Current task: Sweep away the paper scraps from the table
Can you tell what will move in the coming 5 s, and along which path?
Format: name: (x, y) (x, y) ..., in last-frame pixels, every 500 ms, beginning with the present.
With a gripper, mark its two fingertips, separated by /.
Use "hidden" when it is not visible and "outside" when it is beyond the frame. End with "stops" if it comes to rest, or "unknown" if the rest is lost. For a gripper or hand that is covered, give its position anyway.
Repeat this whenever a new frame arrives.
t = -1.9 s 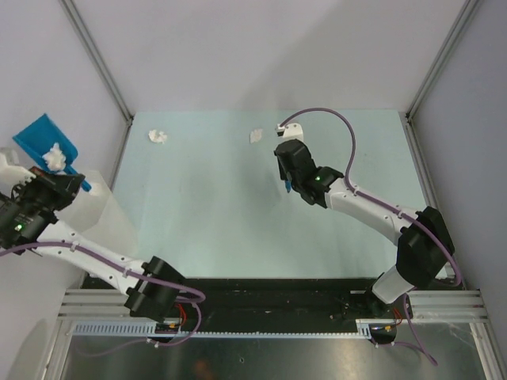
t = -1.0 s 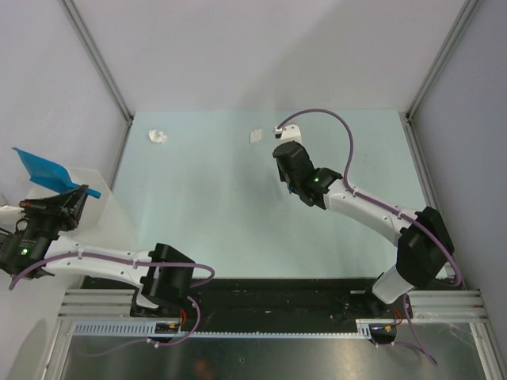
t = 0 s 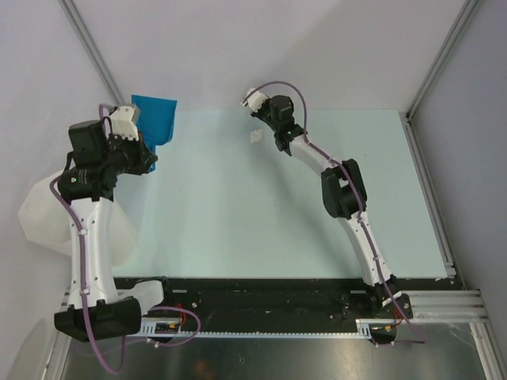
blue dustpan: (153, 125) (150, 126) (147, 127) (156, 130) (188, 132) (204, 176) (209, 186) (200, 196) (195, 200) stops
blue hand brush: hidden hidden hidden (205, 143) (239, 135) (275, 140) (285, 154) (275, 166) (264, 198) (255, 209) (252, 208)
small white paper scrap: (256, 135) (246, 157) (237, 178) (231, 193) (231, 193) (231, 193) (231, 193) (231, 193) (231, 193) hidden hidden
robot's left gripper: (154, 156)/(154, 156) (148, 156)/(148, 156) (143, 156)/(143, 156) (144, 158)/(144, 158) (162, 143)/(162, 143) (185, 201)/(186, 201) (193, 204)/(193, 204) (182, 214)/(182, 214) (179, 203)/(198, 215) (233, 193)/(241, 221) (244, 213)/(244, 213)
robot's right gripper: (262, 103)/(263, 103) (243, 158)/(243, 157) (211, 158)/(211, 157) (207, 137)/(207, 137) (242, 128)/(243, 127) (281, 135)/(282, 135) (287, 147)/(288, 146) (277, 158)/(278, 157) (263, 194)/(263, 193) (256, 201)/(256, 200) (256, 201)/(256, 200)

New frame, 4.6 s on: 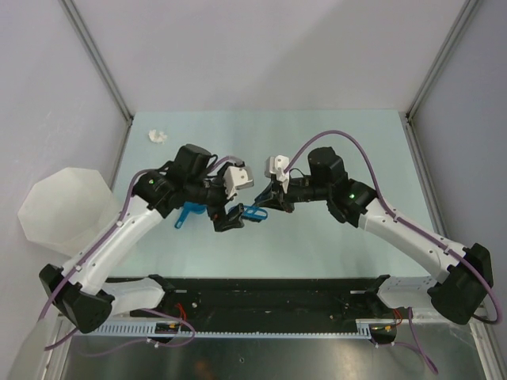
blue hand brush: (253, 210) (252, 207) (251, 200) (248, 208) hidden hidden hidden (173, 122) (157, 128) (194, 152) (230, 176)
long white paper scrap: (158, 137) (158, 137) (158, 137) (158, 137) (158, 137) (158, 137) (158, 137) (158, 137) (162, 139) (193, 158) (224, 177)
small white paper scrap: hidden hidden hidden (231, 193) (231, 193) (231, 193) (231, 193) (231, 193) (231, 194) (237, 199) (242, 203)
robot's left gripper: (236, 196)/(243, 224) (244, 212)/(244, 212) (243, 203)/(243, 203) (239, 194)/(246, 216) (246, 198)/(250, 217) (250, 210)/(251, 210) (208, 130)/(208, 130) (180, 100)/(180, 100) (169, 116)/(169, 116) (193, 132)/(193, 132) (240, 166)/(240, 166)
robot's right gripper: (254, 202)/(254, 201) (257, 206)/(259, 188) (260, 220)/(261, 200) (253, 212)/(253, 211) (256, 233)/(256, 233) (256, 233)/(255, 225) (262, 212)/(275, 190) (258, 220)/(269, 197) (255, 222)/(265, 198) (257, 222)/(269, 198) (260, 228)/(272, 202)

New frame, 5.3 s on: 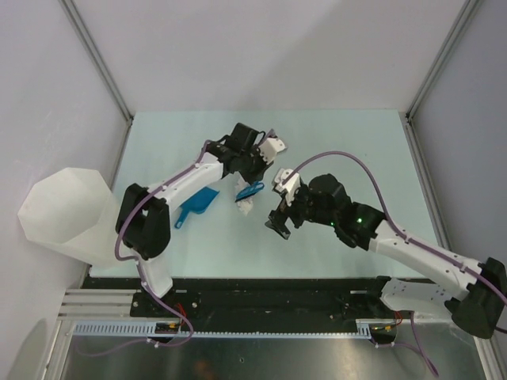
blue hand brush: (250, 189) (244, 158) (222, 166) (236, 180) (257, 194) (264, 202) (266, 204) (268, 206) (268, 208) (271, 210) (287, 201)
long white paper scrap: (241, 187) (241, 187) (241, 187) (254, 200) (270, 216) (274, 219) stops
small white paper scrap: (245, 206) (245, 206) (245, 206) (247, 210) (249, 216) stops
robot's left gripper: (261, 178)/(261, 178) (255, 145)/(255, 145) (225, 150)/(225, 150) (268, 184)/(268, 184) (272, 183)/(273, 183) (270, 203)/(270, 203) (266, 186)/(270, 215) (265, 191)/(268, 211) (266, 209)/(266, 209) (267, 214)/(267, 214) (266, 214)/(266, 214)
robot's right gripper: (266, 223)/(280, 197) (275, 227)/(290, 201) (275, 228)/(291, 202) (279, 226)/(295, 201) (282, 217)/(298, 191) (266, 223)/(271, 201) (268, 212)/(269, 211) (269, 214)/(269, 213) (274, 221)/(276, 193) (271, 188)/(273, 178) (270, 193)/(270, 192)

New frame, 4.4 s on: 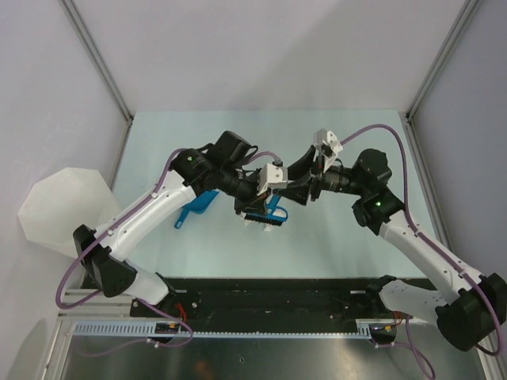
blue dustpan: (194, 200) (194, 200) (194, 200) (194, 200) (198, 202) (201, 219) (207, 234) (213, 236) (218, 237) (223, 232) (225, 231)
blue hand brush: (268, 211) (284, 203) (300, 194) (314, 187) (312, 188) (293, 189) (265, 197) (248, 206) (241, 210) (244, 201) (248, 205)
long white paper scrap: (274, 219) (274, 219) (274, 219) (274, 219) (274, 219) (274, 219) (274, 219) (262, 223) (255, 225) (255, 225) (251, 227)
small white paper scrap: (250, 217) (250, 217) (250, 217) (250, 217) (250, 217) (250, 217) (250, 217) (237, 221) (232, 224) (237, 219) (238, 219)
robot's left gripper: (267, 214)/(267, 214) (266, 213)/(266, 214) (236, 169)/(249, 193) (176, 206)/(195, 223) (184, 216)/(192, 221) (181, 229)/(181, 229) (185, 240)/(185, 240) (194, 240)/(194, 241) (196, 243)/(196, 243) (200, 239)/(201, 239) (204, 236)/(204, 237)
robot's right gripper: (273, 190)/(275, 175) (270, 193)/(270, 192) (294, 164)/(295, 163) (313, 169)/(314, 169) (313, 172)/(313, 172) (293, 172)/(294, 172) (263, 183)/(263, 182) (239, 192)/(240, 192) (235, 192)/(236, 191) (241, 187)/(242, 187) (265, 177)/(266, 177)

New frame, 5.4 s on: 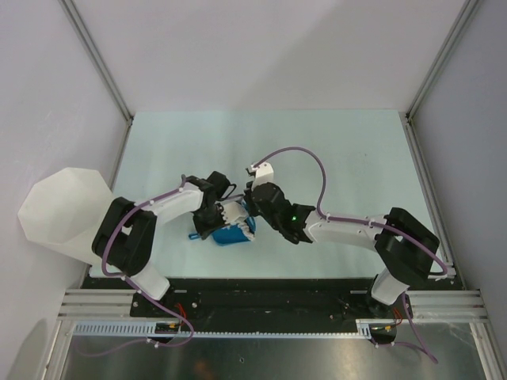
blue dustpan: (227, 232) (227, 230) (235, 215) (232, 190) (209, 158) (167, 141) (123, 131) (92, 152) (64, 172) (60, 163) (56, 152)
blue hand brush: (250, 214) (246, 209) (250, 190) (256, 164) (266, 150) (260, 167) (254, 184) (253, 189) (253, 194) stops
long white paper scrap: (246, 229) (243, 226) (246, 206) (244, 183) (215, 151) (174, 142) (136, 139) hidden hidden hidden hidden
small white paper scrap: (237, 222) (235, 218) (238, 201) (235, 179) (205, 150) (163, 144) (126, 143) hidden hidden hidden hidden
robot's left gripper: (204, 236)/(204, 237) (207, 236)/(207, 237) (215, 223)/(215, 223) (216, 206)/(217, 206) (202, 182)/(203, 182) (169, 163)/(169, 163) (133, 157)/(134, 157) (93, 179)/(93, 179) (95, 185)/(95, 185) (95, 184)/(95, 184) (85, 170)/(86, 170)
robot's right gripper: (246, 196)/(247, 196) (242, 190)/(242, 190) (248, 172)/(248, 172) (256, 154)/(257, 154) (272, 135)/(273, 135) (259, 156)/(260, 156) (254, 171)/(254, 170) (251, 180)/(251, 179) stops

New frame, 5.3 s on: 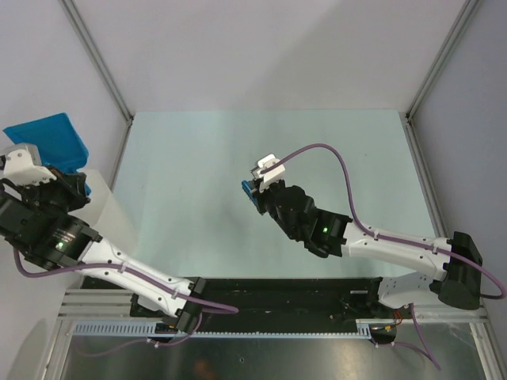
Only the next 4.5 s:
blue dustpan: (54, 146) (128, 146) (205, 159) (220, 176) (235, 193) (244, 203) stops
blue hand brush: (253, 195) (267, 189) (283, 181) hidden hidden hidden (247, 206) stops
robot's left gripper: (78, 174)/(79, 174) (97, 169)/(97, 169) (196, 190)/(196, 190) (223, 210)/(223, 210) (220, 186)/(233, 208) (173, 181)/(195, 195) (168, 179)/(192, 191) (168, 177)/(192, 189) (169, 178)/(193, 190) (172, 180)/(195, 191)
robot's right gripper: (251, 181)/(252, 180) (253, 176)/(254, 176) (301, 157)/(302, 157) (317, 162)/(317, 162) (312, 168)/(313, 168) (261, 185)/(261, 184) (238, 202)/(239, 201) (223, 215)/(229, 193) (224, 254)/(216, 220) (299, 189)/(320, 182)

